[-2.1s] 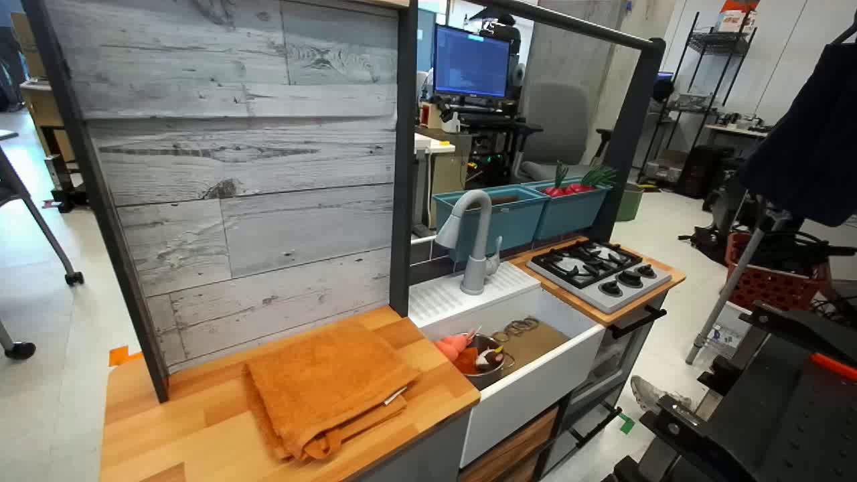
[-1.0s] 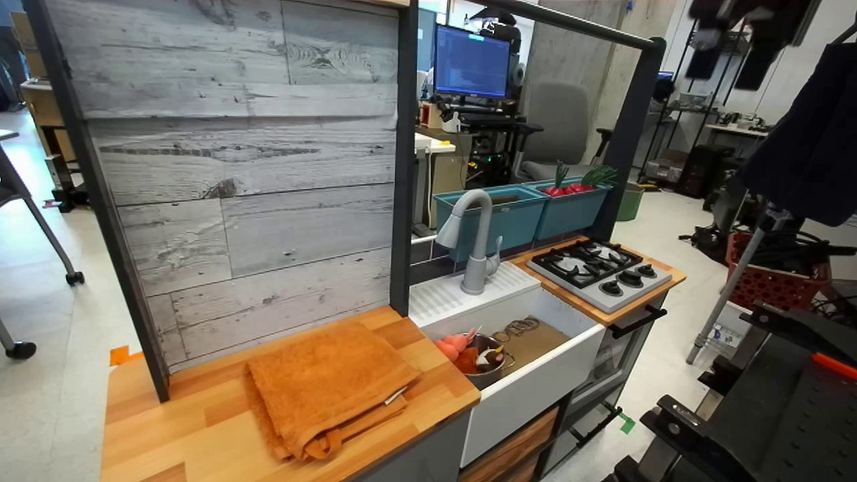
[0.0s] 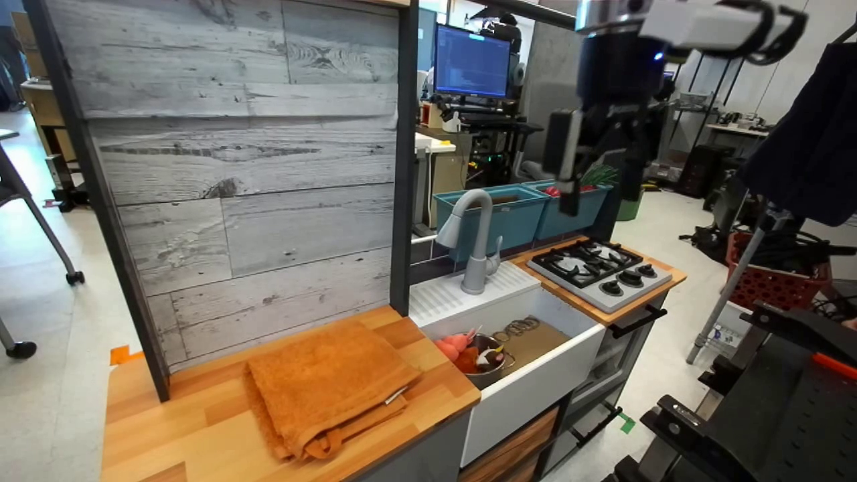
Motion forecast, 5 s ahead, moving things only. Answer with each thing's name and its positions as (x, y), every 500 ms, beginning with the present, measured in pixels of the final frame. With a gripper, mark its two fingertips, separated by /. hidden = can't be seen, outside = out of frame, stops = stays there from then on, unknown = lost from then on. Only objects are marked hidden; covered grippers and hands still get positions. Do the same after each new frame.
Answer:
orange folded towel: (329, 384) (329, 384) (329, 384) (329, 384) (329, 384) (329, 384) (329, 384) (329, 386) (324, 392) (281, 419) (242, 434)
gripper: (626, 199)/(570, 213) (491, 258)/(431, 281) (487, 268)/(424, 287) (460, 324)/(395, 349) (445, 349)/(383, 378) (439, 302)/(393, 335) (408, 307)/(363, 343) (388, 329)/(335, 361) (364, 380)/(305, 416) (350, 389)/(289, 428) (259, 443)/outside

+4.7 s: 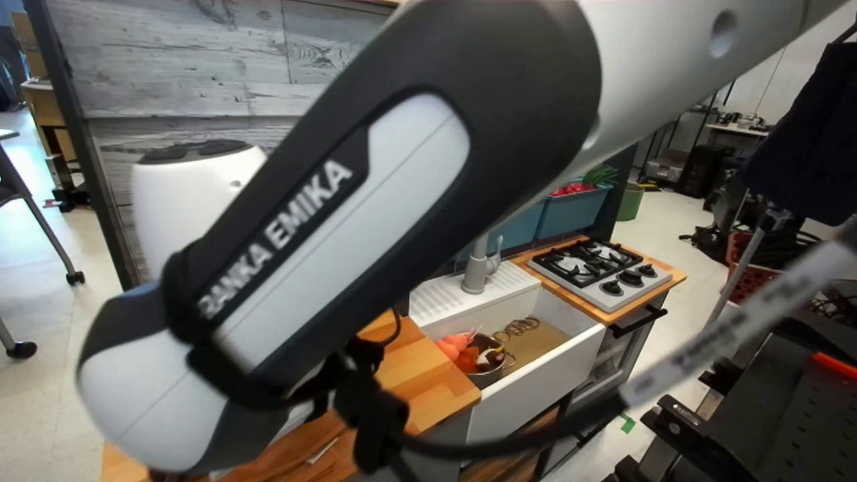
orange folded towel: (241, 440) (244, 429) (352, 360) (256, 444) (332, 411) (319, 411) (305, 410) (307, 404) (339, 388) (352, 390) (357, 396)
gripper: (303, 418)/(231, 469) (296, 415)/(221, 463) (390, 354)/(336, 378) (305, 427)/outside (374, 389)/(314, 429) (437, 349)/(388, 378) (333, 393)/(270, 442) (379, 366)/(323, 401) (379, 365)/(326, 405) (325, 398)/(263, 453) (410, 366)/(359, 403)

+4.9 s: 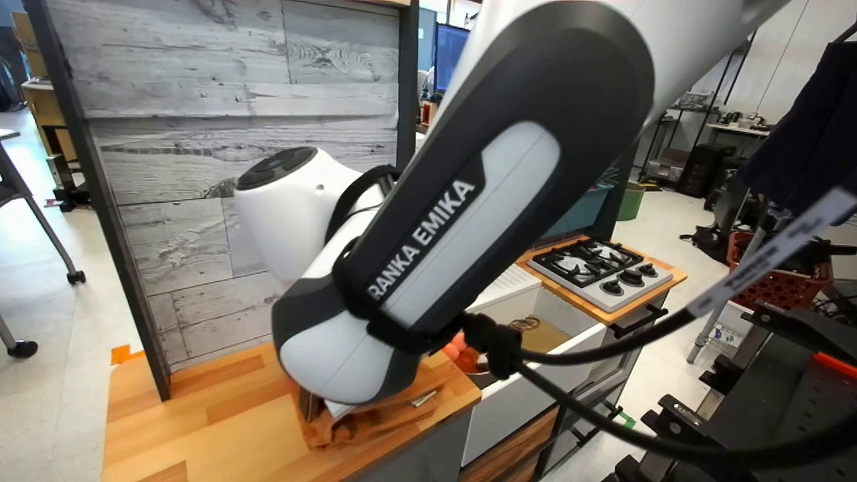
orange folded towel: (363, 392) (320, 417) (314, 410) (315, 409) (325, 415) (334, 421) (363, 416) (371, 417) (383, 400) (366, 392) (295, 419)
gripper: (402, 367)/(350, 406) (362, 403)/(300, 450) (293, 452)/outside (404, 367)/(344, 376) (344, 438)/(267, 469) (353, 428)/(280, 465) (443, 381)/(387, 408) (387, 425)/(319, 466) (431, 382)/(374, 409) (419, 381)/(360, 405) (339, 393)/(266, 427)

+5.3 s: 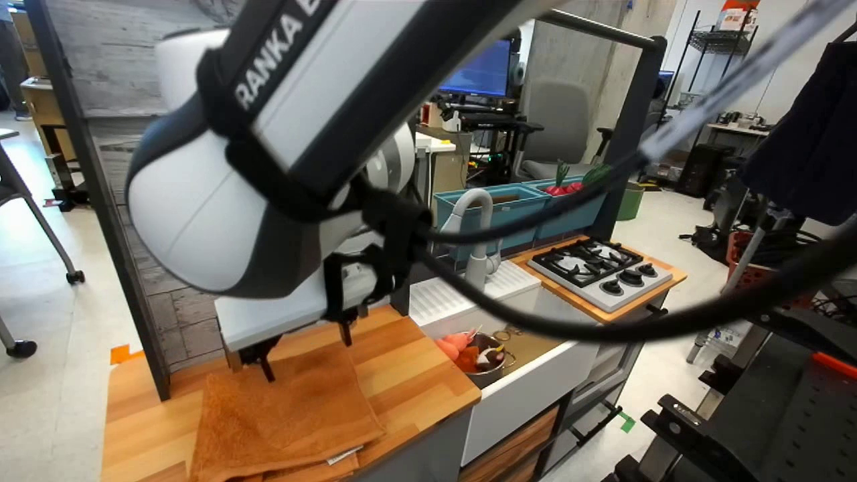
gripper: (344, 342)/(275, 373) (359, 266)/(291, 289) (399, 262)/(341, 285) (480, 287)/(434, 303) (483, 296)/(437, 315) (511, 318)/(466, 336) (503, 331)/(457, 344) (490, 322)/(446, 335) (472, 325)/(440, 335) (473, 348)/(458, 353) (496, 349)/(458, 363)

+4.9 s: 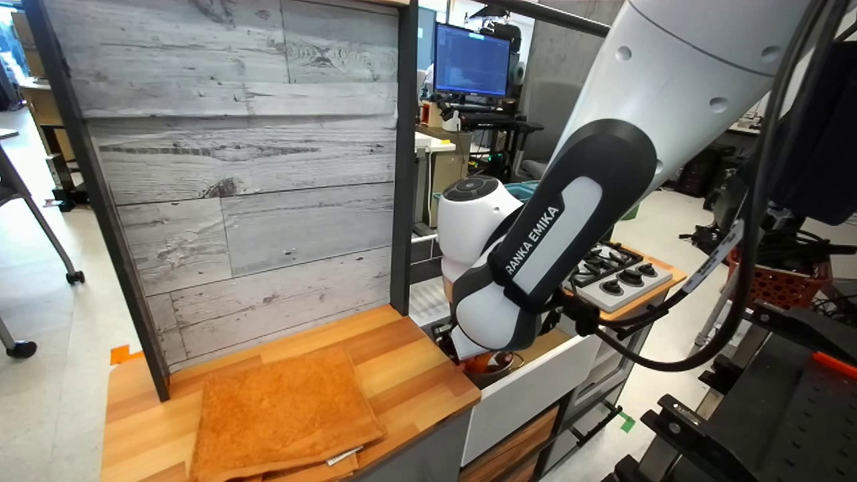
pink plush toy: hidden hidden hidden (481, 308) (537, 238) (591, 221) (583, 221) (576, 250) (575, 262) stops
gripper: (490, 348)/(457, 360) (498, 351)/(460, 366) (482, 355)/(468, 361) (483, 322)/(476, 326) (544, 237)/(536, 238) (603, 226)/(595, 225) (592, 229)/(585, 227) (584, 228)/(564, 217) (595, 235)/(551, 223) (556, 221)/(510, 213) (494, 246)/(446, 240)

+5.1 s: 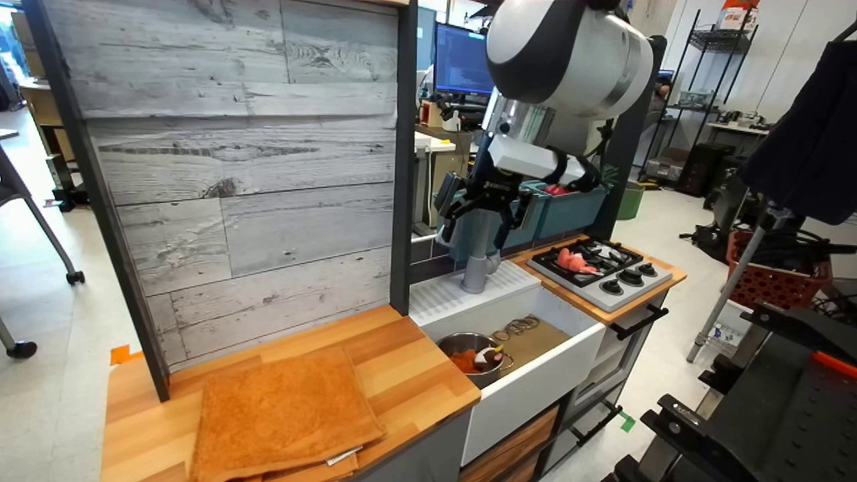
orange-brown plush toy: (465, 361) (465, 361) (465, 361) (465, 361) (464, 359) (464, 357) (466, 359) (457, 343) (477, 284) (555, 220) (605, 213)
brown, white and yellow toy: (489, 357) (489, 357) (489, 357) (489, 357) (488, 355) (488, 354) (490, 355) (484, 355) (478, 353) (458, 356) (458, 356)
gripper: (496, 247)/(448, 241) (510, 303)/(470, 317) (496, 327)/(457, 346) (499, 335)/(461, 355) (491, 341)/(453, 359) (478, 351)/(452, 363) (473, 356)/(455, 365) (452, 343)/(447, 345) (477, 273)/(472, 275) (563, 211)/(558, 211) (615, 210)/(610, 209)

